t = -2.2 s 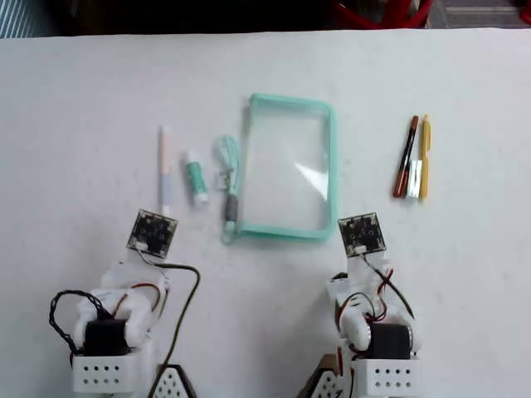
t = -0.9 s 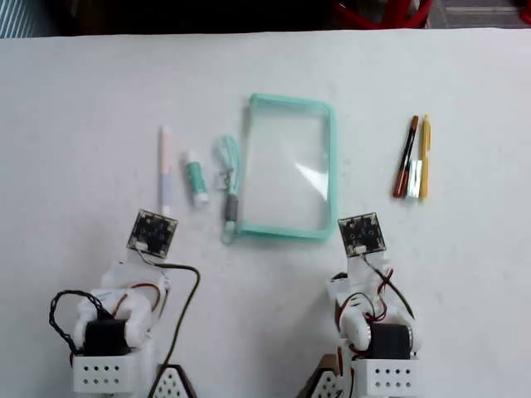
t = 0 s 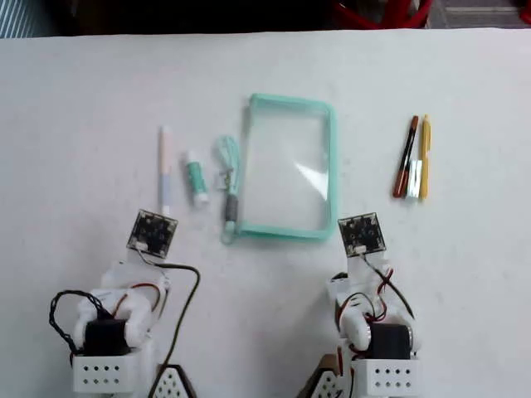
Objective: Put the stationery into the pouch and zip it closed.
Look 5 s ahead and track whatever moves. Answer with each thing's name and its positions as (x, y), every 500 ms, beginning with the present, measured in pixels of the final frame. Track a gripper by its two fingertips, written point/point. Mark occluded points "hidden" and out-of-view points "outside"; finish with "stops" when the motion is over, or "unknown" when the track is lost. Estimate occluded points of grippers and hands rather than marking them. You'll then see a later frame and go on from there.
left gripper: (144, 267)/(149, 269) (144, 267)/(149, 269) (144, 267)/(149, 269) (144, 267)/(149, 269) (144, 267)/(149, 269) (144, 267)/(149, 269) (144, 267)/(149, 269) (144, 267)/(149, 269) (132, 213)/(137, 214) (91, 204)/(97, 204) (79, 200)/(84, 198)
right gripper: (341, 274)/(347, 272) (341, 274)/(347, 272) (341, 274)/(347, 272) (341, 274)/(347, 272) (341, 274)/(347, 272) (341, 274)/(347, 272) (341, 274)/(347, 272) (336, 265)/(342, 264) (341, 195)/(347, 194) (300, 203)/(308, 197) (249, 211)/(261, 201)

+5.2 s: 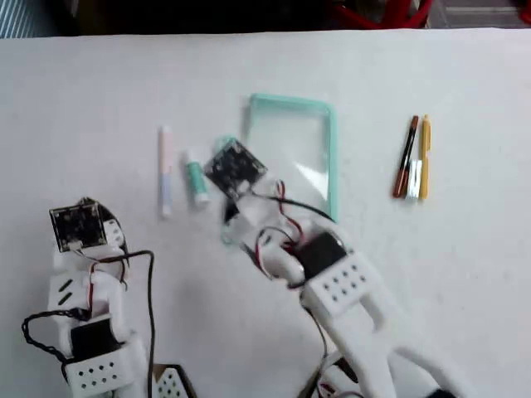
clear pouch with teal trim: (287, 167) (287, 167) (290, 167) (292, 167) (295, 170) (296, 170) (290, 163) (286, 188) (282, 214) (294, 212) (297, 182)
left gripper: (82, 199)/(87, 197) (82, 198)/(87, 197) (82, 198)/(87, 197) (82, 198)/(87, 197) (82, 198)/(87, 197) (82, 198)/(87, 197) (114, 193)/(119, 192) (141, 192)/(161, 202) (168, 191)/(203, 212) (190, 211)/(241, 236) (203, 221)/(255, 246)
right gripper: (226, 214)/(241, 203) (219, 211)/(238, 201) (223, 211)/(243, 203) (225, 213)/(245, 206) (226, 221)/(242, 213) (229, 219)/(241, 214) (226, 167)/(237, 161) (242, 153)/(257, 146) (259, 139)/(276, 130) (309, 97)/(334, 92) (300, 85)/(325, 83)

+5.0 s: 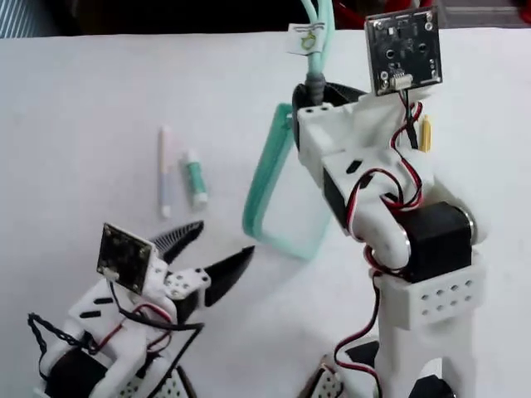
clear pouch with teal trim: (297, 182) (287, 180) (278, 178) (267, 175) (257, 174) (264, 180) (242, 166) (229, 165) (216, 171) (235, 177) (244, 171)
left gripper: (203, 221)/(255, 246) (209, 214)/(252, 227) (215, 206)/(250, 209) (220, 200)/(246, 197) (226, 197)/(244, 199) (246, 199)/(267, 211) (210, 196)/(232, 192) (201, 196)/(224, 188) (192, 196)/(217, 188) (206, 204)/(228, 201) (213, 199)/(237, 200)
right gripper: (300, 85)/(325, 83) (298, 90)/(322, 89) (296, 95)/(319, 94) (301, 102)/(323, 102) (314, 109)/(334, 109) (305, 103)/(326, 103) (289, 94)/(311, 93) (256, 98)/(280, 92) (225, 130)/(247, 118) (253, 111)/(274, 104) (283, 104)/(303, 100)

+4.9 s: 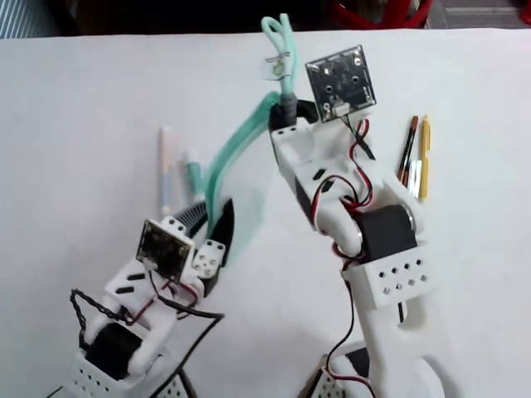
clear pouch with teal trim: (238, 174) (260, 162) (257, 160) (237, 155) (245, 160) (248, 173) (246, 177) (241, 177) (240, 178) (236, 178) (236, 176)
left gripper: (210, 200)/(231, 198) (226, 198)/(253, 204) (228, 199)/(242, 198) (208, 199)/(227, 194) (208, 199)/(224, 199) (218, 193)/(252, 201) (218, 193)/(241, 190) (214, 196)/(233, 194) (212, 199)/(229, 197) stops
right gripper: (276, 104)/(296, 100) (305, 101)/(325, 98) (295, 108)/(316, 104) (244, 133)/(267, 120) (270, 141)/(287, 132) (267, 148)/(284, 137) (267, 147)/(284, 136) (230, 190)/(247, 172) (207, 221)/(224, 199) (201, 230)/(215, 207) (199, 225)/(214, 202)

